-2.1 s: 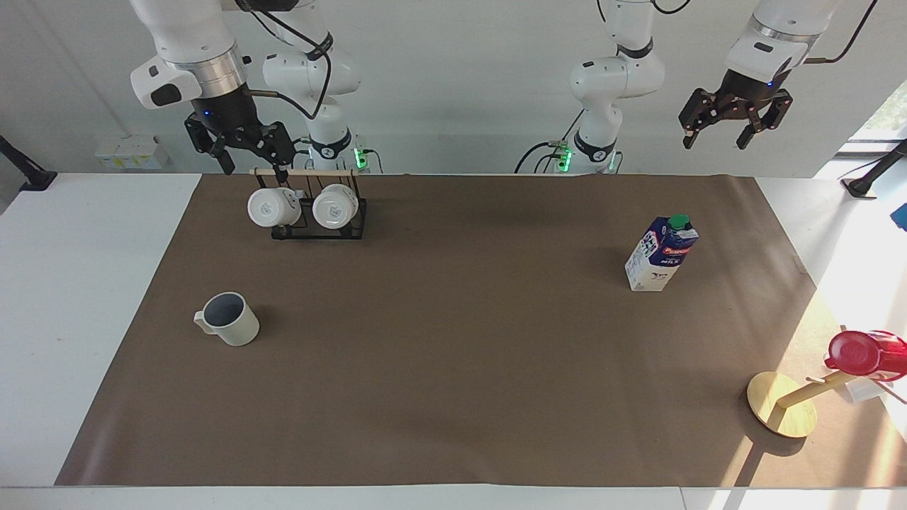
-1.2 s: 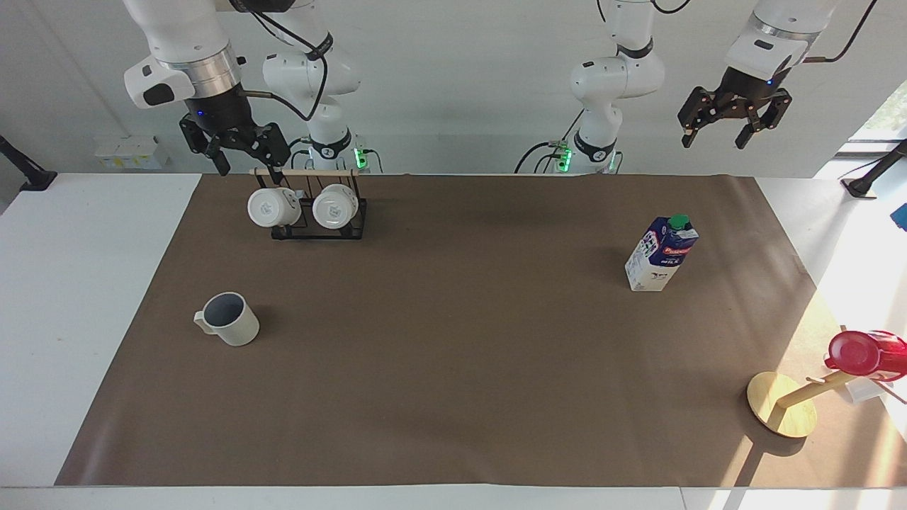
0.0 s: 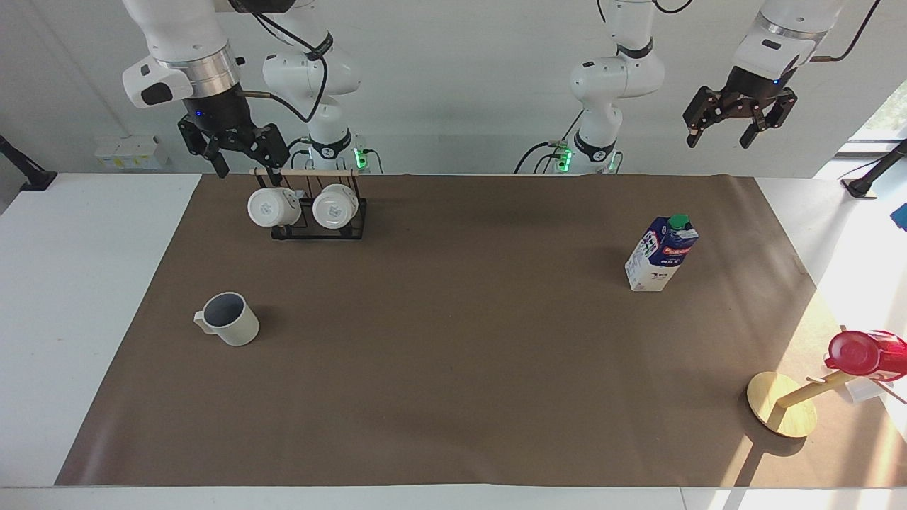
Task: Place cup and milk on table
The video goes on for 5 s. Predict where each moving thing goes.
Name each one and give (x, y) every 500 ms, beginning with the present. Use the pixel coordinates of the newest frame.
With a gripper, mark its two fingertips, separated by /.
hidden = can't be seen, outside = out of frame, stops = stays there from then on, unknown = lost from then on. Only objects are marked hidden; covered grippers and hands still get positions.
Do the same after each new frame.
white mug with dark interior: (228, 319) (228, 319) (228, 319) (228, 319) (228, 319) (228, 319) (239, 314) (260, 305) (345, 291) (427, 275) (463, 276)
robot's left gripper: (694, 144)/(744, 144) (693, 144)/(742, 144) (693, 144)/(742, 144) (690, 146)/(739, 146) (678, 169)/(725, 169) (665, 205)/(709, 208) (655, 227)/(697, 231) (657, 229)/(691, 233) (669, 230)/(691, 232) (675, 226)/(697, 228) (667, 225)/(690, 226)
robot's right gripper: (226, 174)/(275, 182) (221, 176)/(270, 184) (205, 206)/(253, 214) (191, 270)/(237, 277) (214, 293)/(256, 297) (228, 305)/(268, 307) (245, 312)/(260, 312) (273, 301)/(275, 301) (364, 285)/(366, 285) (448, 272)/(450, 272) (483, 275)/(485, 275)

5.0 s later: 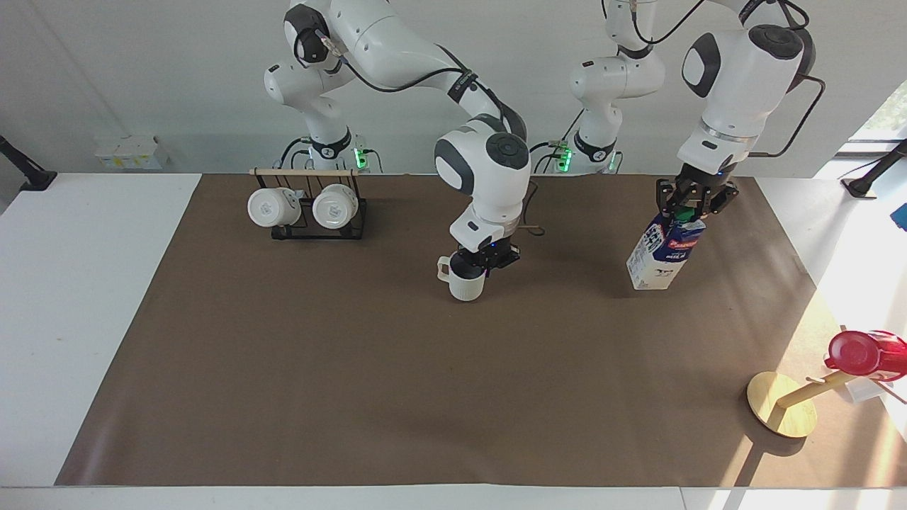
blue and white milk carton: (665, 251) (655, 249) (613, 246) (575, 247) (548, 257) (547, 259) (542, 259) stops
robot's left gripper: (667, 225)/(690, 226) (659, 224)/(681, 224) (614, 219)/(635, 219) (570, 219)/(591, 219) (546, 235)/(567, 235) (544, 237)/(566, 236) (538, 238)/(560, 238) (525, 237)/(558, 237) (537, 218)/(579, 216) (648, 181)/(699, 181) (687, 170)/(738, 170)
robot's right gripper: (483, 275)/(485, 275) (475, 277)/(491, 278) (445, 274)/(487, 279) (344, 242)/(388, 253) (247, 205)/(295, 216) (217, 187)/(267, 194) stops

